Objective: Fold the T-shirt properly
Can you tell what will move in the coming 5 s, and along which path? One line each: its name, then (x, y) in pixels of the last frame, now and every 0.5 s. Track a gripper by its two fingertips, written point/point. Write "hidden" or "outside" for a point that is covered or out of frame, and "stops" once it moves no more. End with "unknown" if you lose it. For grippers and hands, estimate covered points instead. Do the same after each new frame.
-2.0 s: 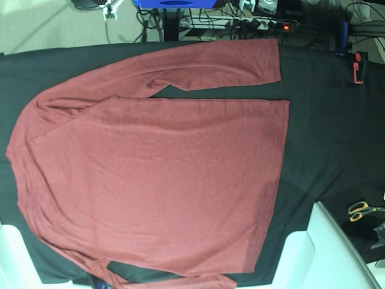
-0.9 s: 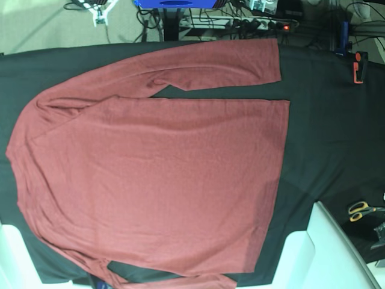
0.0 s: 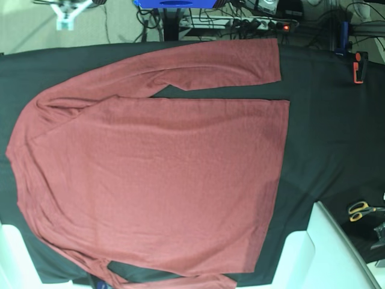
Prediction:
robot's left gripper: outside (258, 11)/(258, 11) (287, 36)/(284, 36) (312, 50)/(309, 50) (324, 54)/(319, 56) (307, 61)/(286, 62) (302, 62)/(284, 66) (273, 66)/(255, 68) (261, 65)/(257, 65) (258, 65)/(257, 65) (258, 66)/(257, 66)
robot's right gripper: (78, 7)/(78, 7) (57, 33)/(57, 33) (80, 78)/(75, 78) (99, 82)/(73, 82) (98, 89)/(72, 88) (99, 90)/(73, 89) (98, 90)/(73, 89) (99, 91)/(73, 90) (80, 95)/(56, 90) (48, 95)/(37, 83) (50, 109)/(43, 97)

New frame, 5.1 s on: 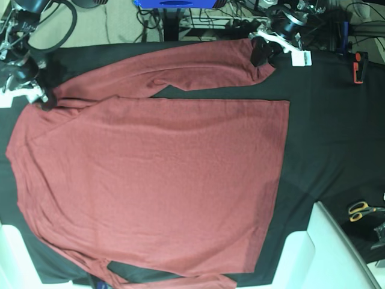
red long-sleeved T-shirt: (152, 168) (152, 168) (151, 175) (153, 178) (153, 188) (153, 191) stops
robot's left gripper: (258, 66)/(257, 66) (254, 69)/(253, 69) (267, 95)/(267, 95) (264, 101)/(263, 101) (273, 125)/(273, 125) (268, 135)/(268, 136) (271, 149)/(270, 149) (258, 167)/(258, 167) (249, 167)/(248, 168) (255, 172)/(240, 180) (289, 184)/(264, 192)
robot's right gripper: (49, 106)/(44, 97) (52, 97)/(51, 96) (42, 111)/(41, 110) (44, 123)/(44, 123) (52, 145)/(51, 145) (43, 146)/(43, 146) (44, 155)/(44, 154) (40, 159)/(40, 158) (42, 155)/(42, 154) (42, 167)/(36, 148) (18, 178)/(12, 160)

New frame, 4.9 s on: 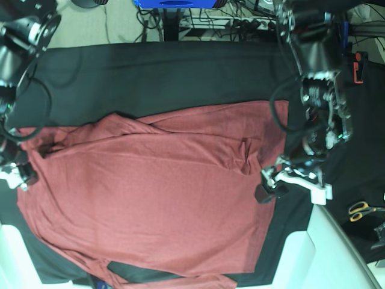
red long-sleeved T-shirt: (152, 194) (152, 194) (152, 194) (152, 194) (152, 194) (152, 194) (152, 194) (152, 194) (152, 194) (153, 187) (154, 175)
robot's left gripper: (284, 186)/(262, 199) (289, 134)/(289, 135) (287, 113)/(273, 115) (269, 89)/(258, 93) (267, 93)/(258, 99) (303, 84)/(291, 97) (294, 101)/(282, 115) (283, 116)/(271, 131) (269, 120)/(269, 121) (280, 118)/(279, 118) (287, 99)/(287, 99)
robot's right gripper: (30, 182)/(23, 165) (23, 134)/(23, 116) (20, 152)/(21, 134) (19, 152)/(20, 139) (24, 144)/(24, 143) (26, 142)/(26, 141) (26, 142)/(26, 141) (26, 142)/(26, 141) (26, 142)/(26, 141) (11, 139)/(11, 138) (12, 117)/(12, 117)

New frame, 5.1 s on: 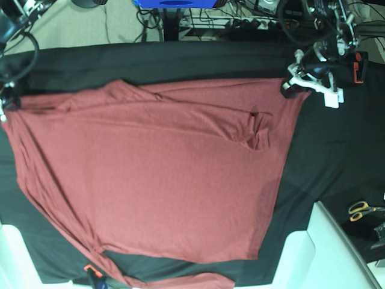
red long-sleeved T-shirt: (154, 172) (154, 155) (155, 148) (155, 148) (154, 152) (153, 157) (152, 166) (152, 170) (152, 172) stops
robot's left gripper: (289, 95)/(289, 96) (292, 77)/(292, 77) (302, 74)/(302, 74) (303, 76)/(303, 76) (299, 88)/(299, 88) (295, 100)/(295, 100) (291, 113)/(291, 114) (292, 125)/(292, 125) (294, 139)/(294, 139) stops
robot's right gripper: (12, 111)/(12, 110) (11, 96)/(11, 96) (14, 88)/(14, 87) (16, 83)/(16, 82) (22, 99)/(22, 99) (26, 113)/(26, 112) (21, 118)/(21, 117) (24, 128)/(24, 128) (20, 133)/(20, 132) (26, 137)/(26, 136) (25, 137)/(25, 136)

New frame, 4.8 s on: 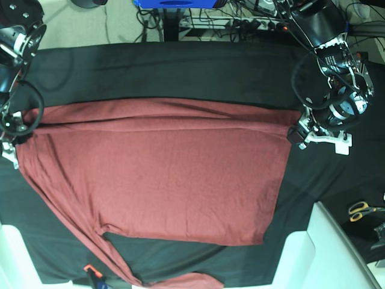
robot's left gripper: (294, 142)/(294, 142) (294, 142)/(294, 142) (294, 142)/(294, 143) (303, 141)/(296, 154) (309, 155)/(302, 169) (336, 126)/(321, 132) (326, 93)/(310, 98) (326, 92)/(311, 98) (320, 82)/(306, 89) (312, 96)/(298, 107) (301, 110)/(289, 120)
robot's right gripper: (25, 137)/(25, 136) (25, 137)/(25, 136) (25, 137)/(25, 136) (27, 146)/(25, 136) (18, 163)/(14, 148) outside (28, 113)/(30, 100) (16, 127)/(19, 115) (22, 125)/(22, 124) stops

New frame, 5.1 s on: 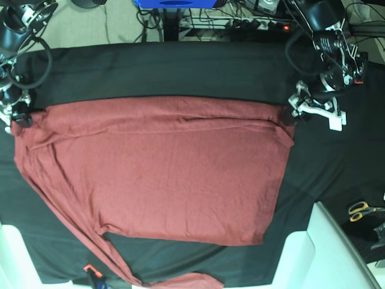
red long-sleeved T-shirt: (150, 172) (150, 172) (150, 172) (151, 166) (153, 156) (154, 146) (154, 141) (154, 136) (154, 132) stops
robot's left gripper: (299, 112)/(287, 123) (294, 120)/(283, 130) (288, 118)/(288, 118) (291, 113)/(290, 114) (305, 98)/(304, 98) (304, 80)/(303, 81) (308, 76)/(307, 76) (308, 68)/(307, 68) (308, 68)/(307, 68) (329, 57)/(315, 66) (372, 49)/(359, 61)
robot's right gripper: (25, 124)/(25, 124) (25, 124)/(25, 124) (25, 124)/(25, 124) (27, 122)/(27, 122) (16, 112)/(16, 111) (8, 94)/(8, 94) (10, 82)/(10, 81) (10, 75)/(11, 74) (10, 76)/(11, 69) (6, 79)/(9, 62) outside

